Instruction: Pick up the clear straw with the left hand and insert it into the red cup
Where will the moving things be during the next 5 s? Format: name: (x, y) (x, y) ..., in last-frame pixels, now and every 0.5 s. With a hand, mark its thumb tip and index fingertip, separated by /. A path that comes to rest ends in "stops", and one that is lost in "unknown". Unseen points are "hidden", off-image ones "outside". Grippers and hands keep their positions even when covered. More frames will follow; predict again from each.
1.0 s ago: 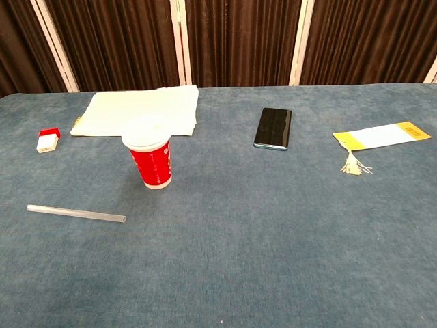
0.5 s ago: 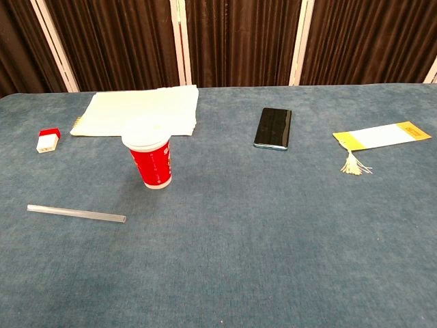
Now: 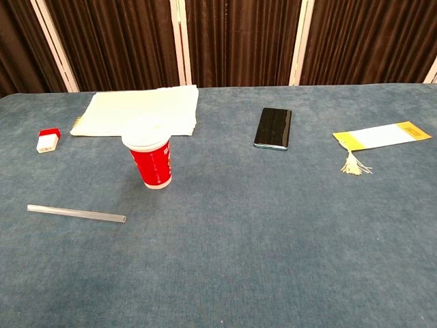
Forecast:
clear straw: (76, 213) (76, 213) (76, 213) (76, 213) (78, 214) (81, 192) (105, 109) (136, 54) (158, 56) (159, 61) (161, 67)
left robot hand: outside outside (28, 204)/(40, 188) (64, 214)/(71, 204) (78, 218)/(83, 210) (85, 197)/(89, 189) (105, 114)/(108, 107) (137, 61)/(138, 51) (159, 63)/(159, 53) (160, 69)/(160, 60) (162, 76)/(161, 67)

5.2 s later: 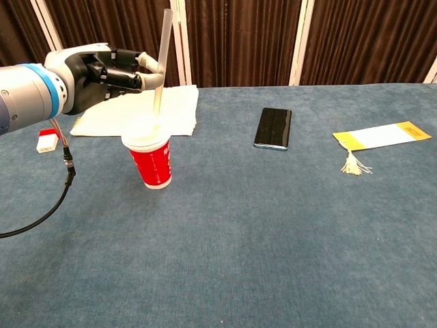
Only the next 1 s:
clear straw: (162, 70) (152, 115) (153, 132)
left robot hand: (163, 79)/(162, 70) (159, 92)/(164, 77) (147, 81)/(153, 61)

